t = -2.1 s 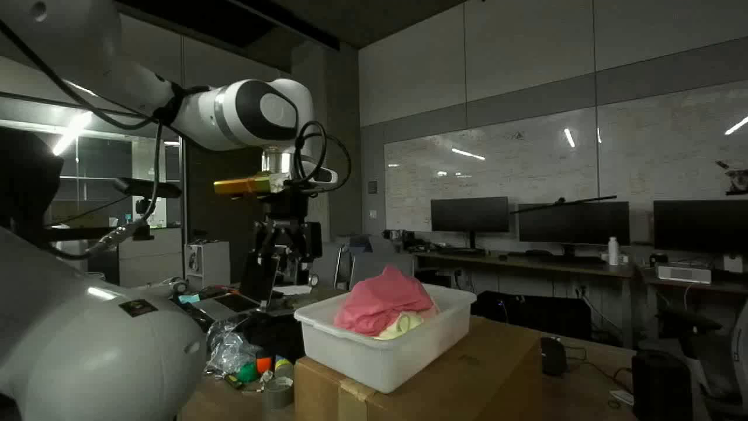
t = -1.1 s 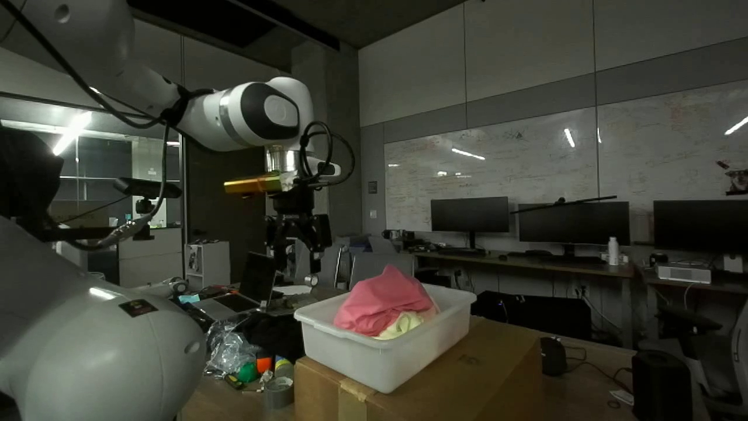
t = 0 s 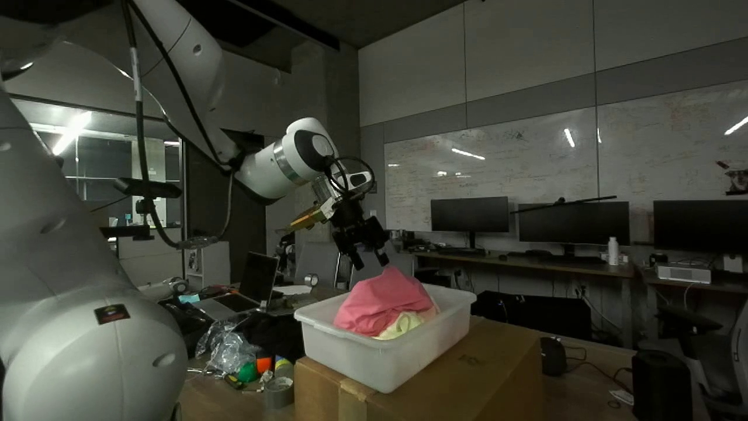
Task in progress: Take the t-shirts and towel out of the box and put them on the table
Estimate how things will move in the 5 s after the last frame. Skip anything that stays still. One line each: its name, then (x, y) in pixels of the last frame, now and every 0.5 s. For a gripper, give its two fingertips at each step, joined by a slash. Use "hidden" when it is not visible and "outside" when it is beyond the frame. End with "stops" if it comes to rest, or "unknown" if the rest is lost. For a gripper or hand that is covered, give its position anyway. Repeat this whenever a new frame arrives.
pink t-shirt: (382, 302) (382, 302) (382, 302) (382, 305) (373, 305) (370, 299) (353, 268) (333, 231) (283, 253) (268, 321) (267, 393)
gripper: (385, 263)/(362, 268) (394, 272)/(370, 275) (407, 285)/(382, 287) (406, 298)/(386, 298) (384, 301)/(379, 300) (380, 286)/(378, 286) (374, 229)/(373, 229) (350, 196)/(348, 196) (304, 223)/(303, 223) (290, 236)/(281, 239) (320, 233)/(296, 246)

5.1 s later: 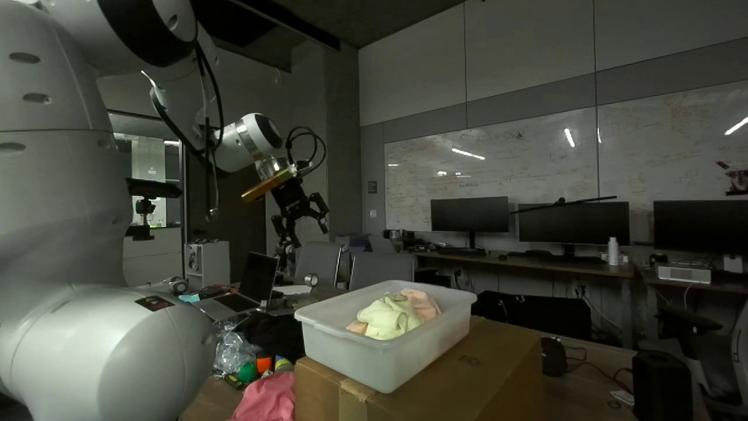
gripper: (326, 232)/(301, 246) (373, 253)/(345, 262) (383, 290)/(356, 290) (381, 305)/(353, 302) (394, 321)/(362, 319) (406, 331)/(374, 331) (416, 324)/(387, 323) (419, 323)/(391, 322) (416, 330)/(395, 329) (409, 334)/(403, 334) (409, 309)/(405, 309)

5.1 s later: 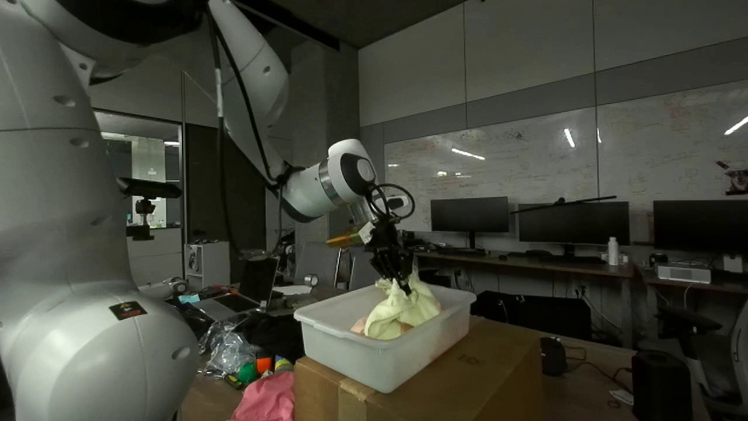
pale yellow towel: (402, 305) (388, 264) (354, 246) (303, 251) (273, 325) (268, 413) stops
gripper: (407, 294)/(404, 294) (394, 235)/(391, 236) (363, 229)/(360, 231) (305, 233)/(302, 234) (273, 252)/(259, 254) (292, 256)/(258, 266) (355, 250)/(322, 259) (403, 261)/(372, 265) (414, 277)/(384, 279) (418, 294)/(387, 295) (426, 315)/(394, 314)

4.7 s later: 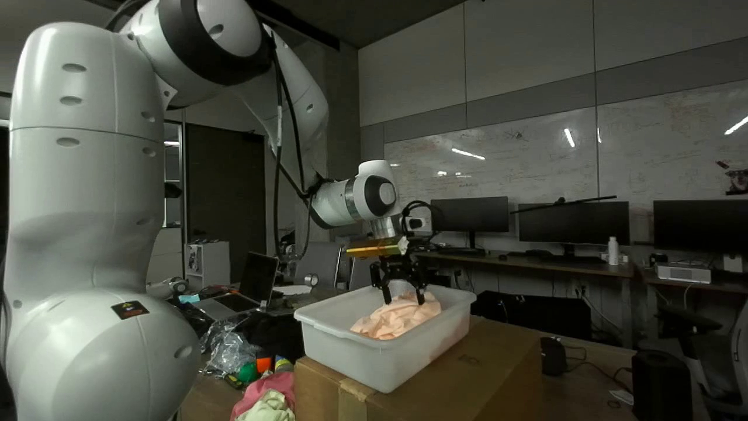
peach t-shirt: (400, 322) (399, 326) (399, 329) (402, 326) (412, 308) (412, 259) (381, 230) (309, 244) (259, 315) (259, 402) (259, 402)
gripper: (421, 303)/(390, 303) (429, 326)/(398, 325) (434, 331)/(403, 329) (428, 329)/(413, 328) (425, 306)/(421, 306) (417, 240)/(413, 240) (380, 212)/(376, 213) (308, 223)/(305, 224) (270, 237)/(253, 238) (301, 252)/(266, 259) (325, 266)/(292, 273)

